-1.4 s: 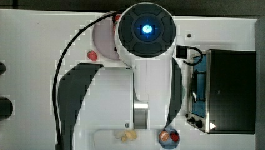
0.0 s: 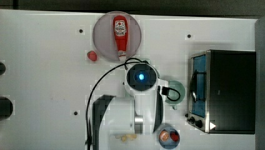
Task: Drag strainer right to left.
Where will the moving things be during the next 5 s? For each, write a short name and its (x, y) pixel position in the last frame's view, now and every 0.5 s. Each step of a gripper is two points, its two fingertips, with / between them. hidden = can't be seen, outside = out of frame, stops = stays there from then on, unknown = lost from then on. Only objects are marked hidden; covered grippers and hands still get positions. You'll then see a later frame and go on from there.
green oval strainer: (141, 89) (141, 89) (141, 89) (134, 89) (123, 89) (111, 89) (99, 88) (85, 84) (73, 83) (63, 87) (58, 87)
gripper: (145, 101)/(133, 84) (139, 102)/(133, 85) (134, 91)/(132, 74) (123, 99)/(122, 82) (111, 96)/(110, 79) (97, 96)/(98, 80) (85, 94)/(86, 77) (72, 90)/(73, 73) (59, 90)/(60, 73) (56, 94)/(58, 77) (47, 94)/(49, 77)

